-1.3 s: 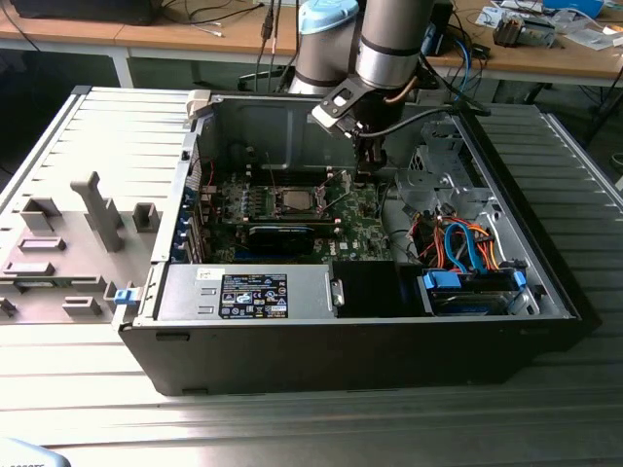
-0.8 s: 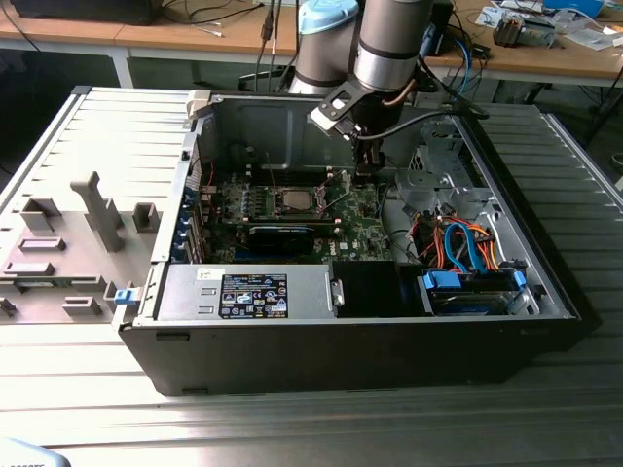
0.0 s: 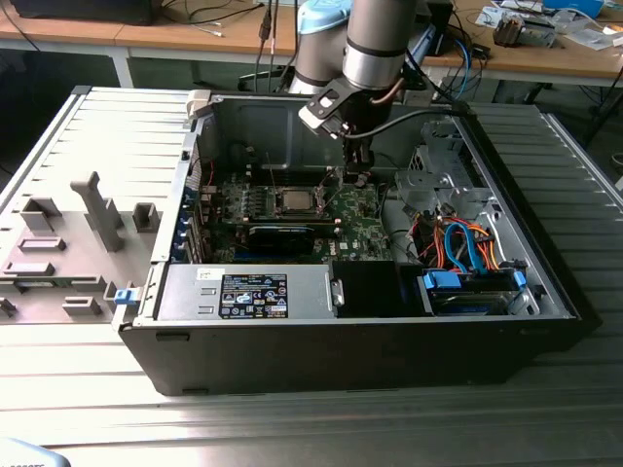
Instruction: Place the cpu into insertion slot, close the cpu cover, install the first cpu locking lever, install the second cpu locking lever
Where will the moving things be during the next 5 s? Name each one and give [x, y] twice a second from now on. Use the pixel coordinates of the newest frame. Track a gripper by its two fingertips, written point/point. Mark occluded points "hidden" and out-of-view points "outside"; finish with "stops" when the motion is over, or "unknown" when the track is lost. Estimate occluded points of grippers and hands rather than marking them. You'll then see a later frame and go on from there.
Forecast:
metal CPU socket cover: [329, 186] [323, 187] [318, 188] [312, 188] [307, 189] [302, 192] [299, 197] stops
gripper: [348, 182]/[348, 182] [338, 182]/[338, 182] [331, 182]/[331, 182] [323, 182]/[323, 182] [312, 185]/[312, 185] [302, 190]/[302, 189] [295, 194]/[295, 193] [288, 198]/[288, 197] stops

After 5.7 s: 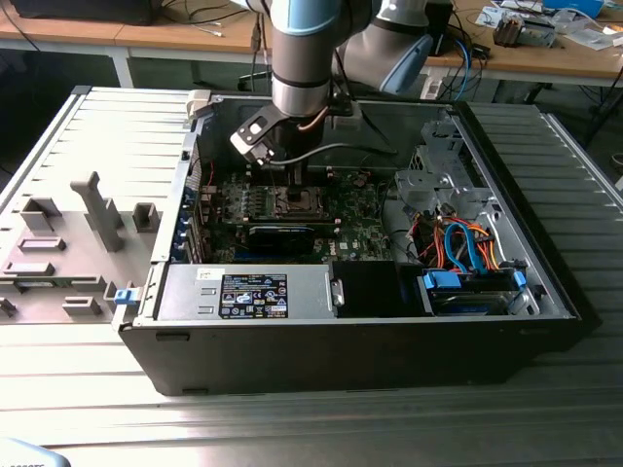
gripper: [295, 200]/[295, 200] [297, 194]/[297, 194] [298, 190]/[298, 190] [299, 187]/[299, 186] [299, 183]/[299, 183] [299, 180]/[299, 180] stops

